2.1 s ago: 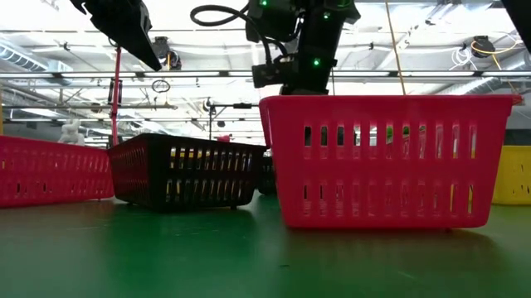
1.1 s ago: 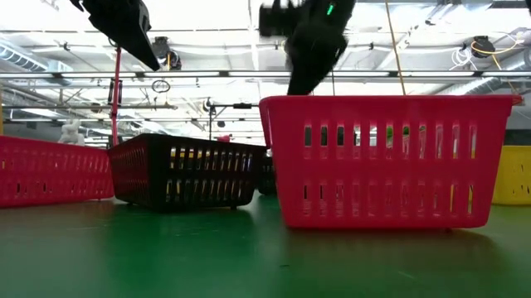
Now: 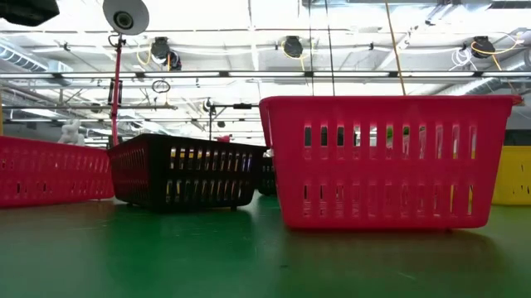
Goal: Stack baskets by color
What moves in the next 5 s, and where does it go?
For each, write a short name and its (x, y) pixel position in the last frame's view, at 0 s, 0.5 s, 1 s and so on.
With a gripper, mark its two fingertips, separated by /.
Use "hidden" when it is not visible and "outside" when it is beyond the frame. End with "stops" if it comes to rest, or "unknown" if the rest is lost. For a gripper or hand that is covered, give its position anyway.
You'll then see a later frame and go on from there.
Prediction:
red plastic basket: (40, 171) (40, 171) (40, 171) (41, 170) (68, 130) (146, 85) (246, 65) (289, 57) (295, 53) (299, 51) (299, 50)
black plastic basket: (185, 172) (185, 172) (185, 172) (185, 172) (193, 173) (198, 173) stops
robot's left gripper: outside outside (22, 153)/outside (13, 161)/outside (17, 128)/(11, 129) (106, 65)/(105, 65) (229, 70)/(229, 71) (265, 58)/(265, 59) (275, 47)/(275, 49) (279, 37)/(279, 39) (286, 25)/(285, 27)
robot's right gripper: outside outside outside outside outside outside outside (282, 8)/(289, 5) (298, 25)/(300, 19) (308, 34)/(308, 30) (309, 47)/(309, 46)

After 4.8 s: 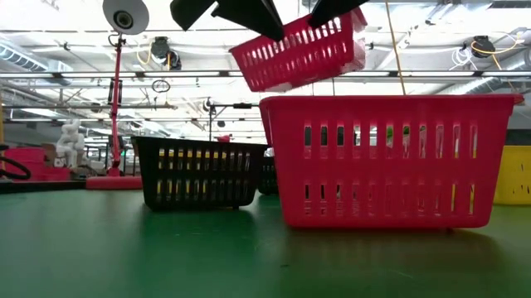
red plastic basket: (300, 50) (296, 50) (316, 51) (339, 54) (357, 62) (375, 70) (379, 122) (374, 145) (378, 145) stops
robot's left gripper: (283, 31)/(283, 33) (289, 21)/(289, 24) outside (199, 16)/(197, 19) (191, 46)/(189, 47) (212, 32)/(210, 33) (220, 43)/(218, 44) (249, 51)/(250, 52) (287, 109)/(287, 113) (288, 145)/(288, 150) (279, 156)/(278, 160)
robot's right gripper: (308, 43)/(308, 41) (311, 48)/(311, 47) (332, 57)/(332, 57) (374, 20)/(374, 20) (398, 52)/(397, 52) (402, 70)/(401, 70) (404, 115)/(404, 115) (392, 126)/(392, 126) (397, 117)/(397, 117) (403, 114)/(403, 114) (401, 112)/(401, 112)

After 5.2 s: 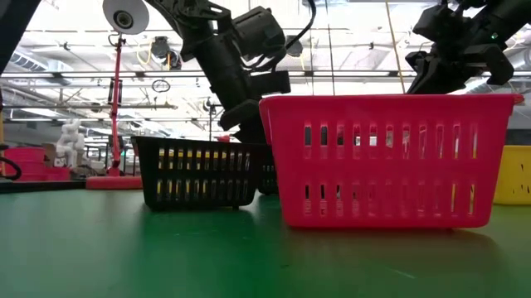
red plastic basket: (382, 144) (382, 144) (382, 144) (385, 147) (390, 161) (391, 166) (391, 172) stops
robot's left gripper: (275, 159)/(274, 163) (267, 164)/(267, 166) (264, 159)/(263, 162) (267, 152)/(267, 154) (271, 79)/(270, 77) (271, 71)/(270, 68) (271, 71)/(270, 68) (271, 72)/(270, 68) (274, 121)/(274, 121) (276, 116)/(276, 116) (258, 100)/(258, 100)
robot's right gripper: (401, 112)/(401, 112) (401, 112)/(401, 112) (401, 112)/(401, 112) (407, 118)/(407, 118) (409, 133)/(409, 133) (411, 136)/(411, 136) (414, 145)/(412, 144) (412, 144)/(404, 139) (373, 92)/(368, 91) (338, 123)/(337, 123) (327, 168)/(327, 168)

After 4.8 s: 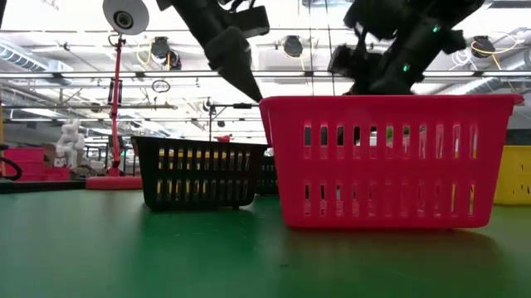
red plastic basket: (387, 160) (387, 160) (387, 160) (387, 160) (387, 160) (387, 160) (387, 160) (370, 161) (342, 164) (334, 166) (334, 164)
robot's left gripper: (261, 101)/(261, 100) (258, 100)/(258, 100) (256, 102)/(256, 101) (243, 106)/(240, 105) (233, 95)/(226, 93) (221, 98)/(213, 97) (227, 98)/(220, 98) (229, 98)/(221, 97) (230, 98)/(222, 97) (233, 95)/(226, 95) (238, 93)/(231, 92)
robot's right gripper: (328, 158)/(328, 158) (328, 168)/(328, 168) (330, 170)/(330, 170) (330, 114)/(330, 114) (350, 42)/(350, 42) (398, 45)/(384, 47) (444, 115)/(402, 110) (421, 147)/(402, 141) (409, 152)/(402, 150) (401, 141)/(378, 135) (395, 159)/(387, 157)

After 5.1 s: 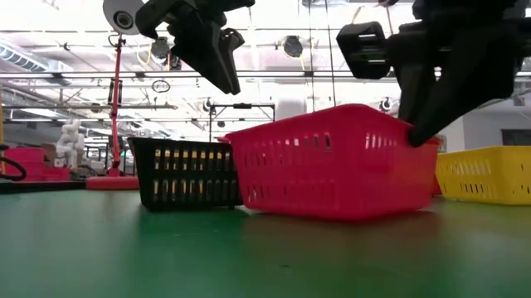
red plastic basket: (334, 164) (356, 116) (372, 79) (380, 77) (385, 90) (390, 107) (389, 138) (389, 145) (390, 153) (391, 166) (392, 169)
robot's left gripper: (237, 93)/(230, 92) (237, 93)/(230, 93) (232, 92)/(226, 89) (212, 84)/(204, 80) (193, 77)/(181, 71) (209, 67)/(198, 61) (220, 72)/(211, 67) (235, 60)/(226, 53) (237, 58)/(229, 51) (237, 58)/(230, 51) (194, 64)/(179, 58)
robot's right gripper: (395, 158)/(392, 157) (399, 97)/(397, 97) (401, 64)/(400, 64) (396, 66)/(396, 66) (394, 59)/(393, 59) (392, 103)/(391, 103) (391, 132)/(391, 132) (394, 139)/(393, 139) (393, 140)/(392, 139) (397, 145)/(392, 139) (392, 117)/(385, 112)

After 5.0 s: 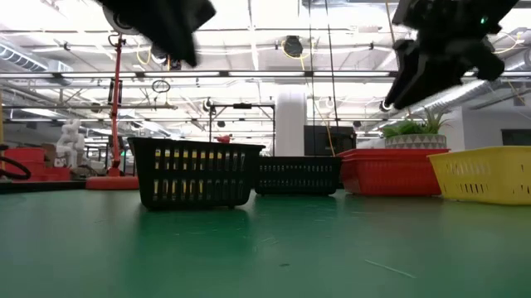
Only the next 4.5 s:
black plastic basket: (195, 173) (195, 173) (195, 173) (195, 173) (193, 173) (191, 173) (193, 168) (196, 161) (258, 52) (286, 26)
robot's left gripper: (194, 64)/(179, 58) (151, 94)/(103, 95) (153, 142)/(119, 150) (143, 165)/(122, 171) (150, 162)/(129, 169) (146, 165)/(127, 172) (147, 165)/(130, 171) (147, 159)/(143, 160) (234, 47)/(233, 48) (282, 15)/(282, 16)
robot's right gripper: (392, 117)/(385, 112) (395, 84)/(385, 82) (403, 78)/(392, 77) (403, 78)/(392, 77) (403, 78)/(392, 76) (403, 78)/(392, 77) (403, 78)/(391, 77) (403, 78)/(391, 77) (403, 77)/(392, 76) (421, 61)/(408, 62)

